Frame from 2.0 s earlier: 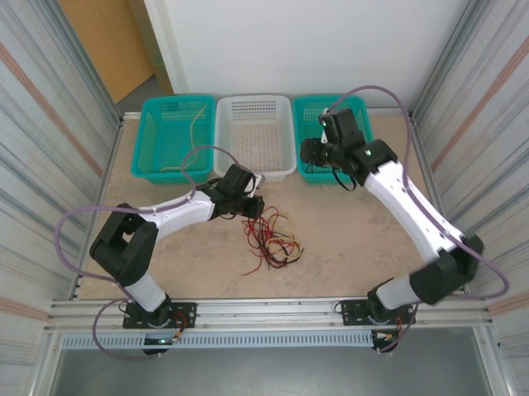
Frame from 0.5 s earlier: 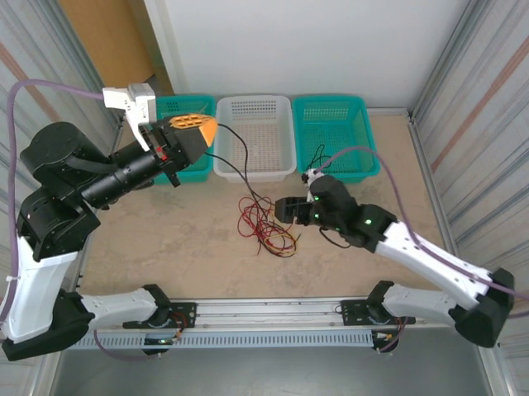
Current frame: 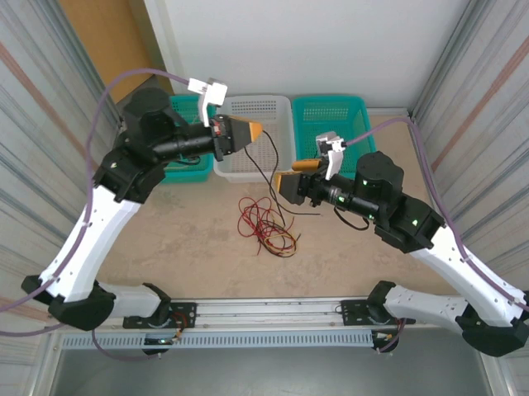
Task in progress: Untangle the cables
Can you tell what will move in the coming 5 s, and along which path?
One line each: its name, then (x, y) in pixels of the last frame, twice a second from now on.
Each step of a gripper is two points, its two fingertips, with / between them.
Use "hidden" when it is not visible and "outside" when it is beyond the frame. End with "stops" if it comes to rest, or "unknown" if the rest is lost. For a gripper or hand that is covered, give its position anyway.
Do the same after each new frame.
black cable: (273, 183) (273, 188) (319, 124) (340, 141) stops
yellow cable: (279, 235) (279, 235) (279, 235) (279, 235) (279, 235) (279, 235) (277, 233) (272, 223) (268, 212) (262, 206) (246, 188)
robot's left gripper: (260, 128)/(261, 129) (266, 136)/(266, 136) (240, 163)/(259, 169) (229, 187)/(247, 190) (227, 193)/(244, 195) (225, 195)/(241, 196) (225, 196)/(241, 197) (224, 196)/(240, 197) (238, 190)/(251, 192) (257, 187)/(261, 188) (248, 170)/(249, 170)
robot's right gripper: (277, 175)/(293, 166) (278, 153)/(278, 153) (343, 102)/(343, 102) (341, 129)/(352, 134) (306, 183)/(316, 184) (294, 217)/(301, 218) (285, 215)/(291, 215) (287, 207)/(287, 207) (285, 196)/(285, 196) (276, 195)/(276, 195) (277, 194)/(283, 192)

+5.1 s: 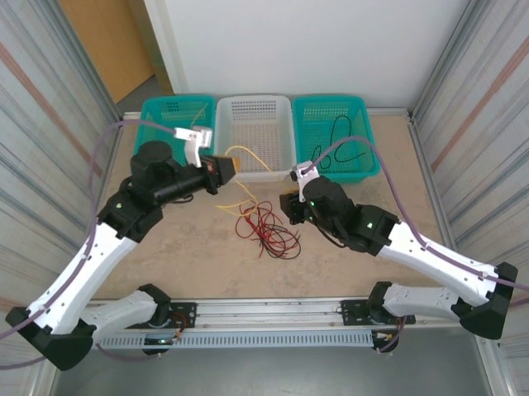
yellow cable: (243, 183) (197, 152) (173, 122) (173, 120) (177, 149) stops
red cable: (260, 223) (260, 223) (260, 223) (260, 223) (260, 223) (260, 223) (260, 223) (260, 225) (254, 207) (253, 190) (261, 204)
red cable: (263, 225) (263, 225) (263, 225) (263, 225) (263, 225) (263, 225) (263, 226) (262, 228) (255, 211) (250, 193) (257, 206)
red cable: (254, 229) (254, 229) (254, 229) (254, 229) (254, 229) (254, 229) (254, 230) (255, 234) (248, 231) (235, 228) (234, 231)
red cable: (272, 235) (272, 235) (272, 235) (272, 235) (272, 235) (272, 235) (271, 236) (269, 239) (262, 230) (255, 219) (260, 226)
black cable: (278, 243) (278, 243) (278, 243) (278, 243) (278, 243) (278, 243) (277, 243) (272, 246) (262, 231) (258, 214) (270, 230)
robot's left gripper: (239, 161)/(239, 161) (185, 131)/(186, 131) (151, 102)/(152, 101) (144, 97)/(157, 89) (153, 120)/(167, 112) (208, 214)/(217, 212) (210, 216)/(218, 213) (210, 215)/(218, 213) (211, 212)/(222, 209) (220, 197)/(231, 196) (233, 188)/(240, 187)
robot's right gripper: (283, 195)/(288, 193) (303, 194)/(316, 191) (305, 196)/(318, 194) (304, 199)/(317, 197) (293, 200)/(306, 198) (262, 220)/(273, 219) (252, 214)/(260, 212) (257, 214)/(258, 213) (244, 191)/(244, 190) (266, 172)/(266, 172) (264, 186)/(264, 186)

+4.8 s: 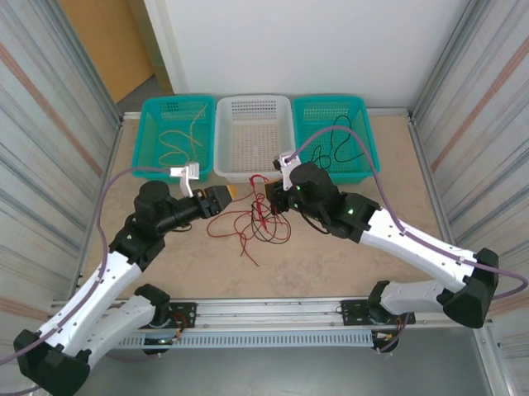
red cable: (260, 201) (261, 207) (260, 208) (260, 195) (281, 198) (294, 205) (292, 204) (286, 197) (275, 174) stops
red cable: (256, 204) (258, 210) (257, 210) (253, 200) (280, 205) (299, 212) (298, 211) (290, 205) (266, 189) (247, 194) (241, 210)
black cable: (269, 224) (270, 237) (271, 241) (266, 239) stops
robot's left gripper: (227, 192)/(236, 191) (246, 184)/(252, 185) (247, 195)/(257, 195) (244, 192)/(244, 192) (228, 170)/(228, 171) (236, 181)/(237, 181) (237, 189)/(237, 189) (235, 189)/(240, 190) (244, 181)/(255, 186) (224, 181)/(237, 184) (206, 193)/(218, 184)
robot's right gripper: (267, 185)/(267, 185) (259, 187)/(259, 187) (261, 185)/(261, 185) (278, 179)/(278, 179) (295, 203)/(310, 203) (306, 195)/(321, 197) (304, 208)/(317, 210) (297, 200)/(297, 200) (279, 163)/(279, 163) (285, 161)/(285, 161) (298, 161)/(298, 161)

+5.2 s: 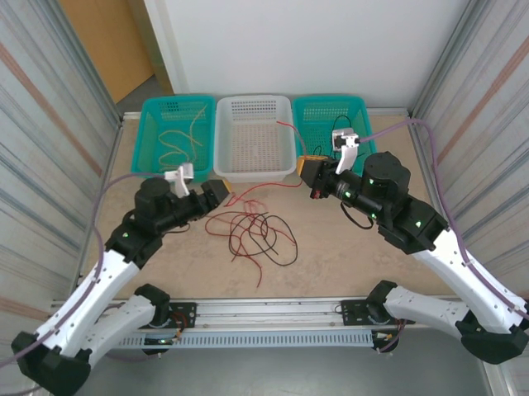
red cable: (278, 170) (283, 170) (284, 170) (287, 165) (289, 161) (275, 152) (264, 73) (264, 116) (265, 143) (266, 148) (266, 148)
red cable: (241, 216) (226, 240) stops
robot's left gripper: (221, 197)/(232, 188) (246, 192)/(260, 193) (254, 191)/(254, 191) (253, 173)/(270, 186) (266, 187)/(270, 191) (265, 172)/(265, 172) (253, 95)/(254, 95) (240, 135)/(262, 136) (210, 142)/(232, 144) (203, 219)/(219, 217) (203, 218)/(218, 215)
robot's right gripper: (300, 160)/(300, 160) (300, 158)/(300, 158) (304, 155)/(305, 155) (305, 154)/(306, 154) (306, 153)/(306, 153) (303, 147)/(320, 147) (323, 173)/(340, 178) (326, 182)/(342, 187) (289, 203)/(306, 204) (254, 225)/(266, 223) (248, 231)/(257, 228)

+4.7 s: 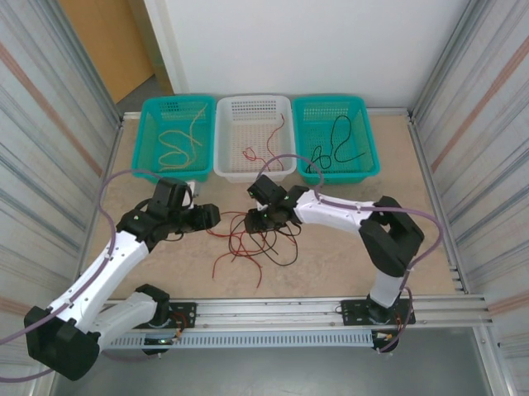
red cable: (226, 240) (226, 240) (225, 231) (225, 220) (226, 219) (233, 168) (242, 117) (252, 114) (258, 145) (255, 149) (255, 149)
robot's left gripper: (203, 218)/(218, 216) (202, 217)/(217, 214) (202, 216)/(218, 213) (209, 210)/(228, 203) (225, 201)/(234, 193) (233, 183)/(233, 183) (230, 90)/(230, 89) (246, 88)/(247, 88) (233, 114)/(251, 106) (206, 158)/(223, 154) (212, 222)/(220, 220)
robot's right gripper: (250, 227)/(259, 225) (250, 234)/(259, 232) (256, 229)/(256, 229) (250, 213)/(250, 213) (246, 216)/(246, 216) (245, 212)/(257, 205) (315, 187)/(333, 186) (317, 200)/(334, 199) (305, 206)/(322, 205) (274, 231)/(288, 228) (283, 215)/(296, 214)

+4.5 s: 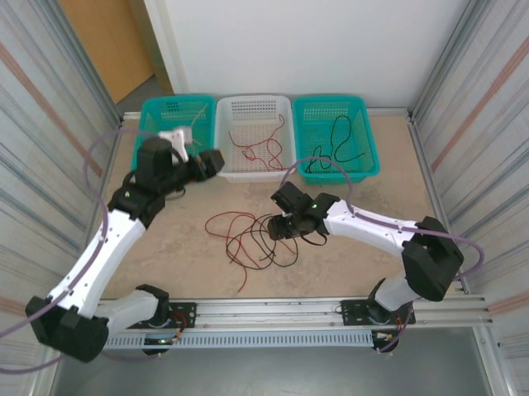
red cable: (231, 241) (232, 242) (233, 243) (234, 243) (236, 227) (237, 211) (227, 204) (236, 209) (240, 207) (240, 204) (232, 193)
red cable: (260, 236) (260, 235) (259, 234) (258, 233) (256, 221) (254, 208) (246, 200) (254, 205) (257, 201) (257, 200) (265, 194)
black cable: (262, 243) (263, 243) (263, 243) (264, 243) (271, 239) (279, 235) (266, 235) (264, 249) stops
robot's left gripper: (206, 160)/(223, 156) (213, 223)/(220, 220) (226, 220)/(238, 218) (239, 219)/(242, 219) (249, 204)/(250, 204) (242, 188)/(242, 188) (225, 175)/(226, 175) (234, 183)/(234, 183) (237, 180)/(237, 180) (237, 180)/(238, 180) (223, 173)/(224, 173)
robot's right gripper: (274, 231)/(288, 228) (283, 215)/(295, 214) (280, 220)/(292, 219) (280, 217)/(292, 216) (275, 215)/(289, 214) (264, 207)/(282, 206) (278, 214)/(293, 213) (262, 186)/(275, 185) (258, 187)/(271, 187) (258, 179)/(263, 179) (279, 178)/(279, 178)

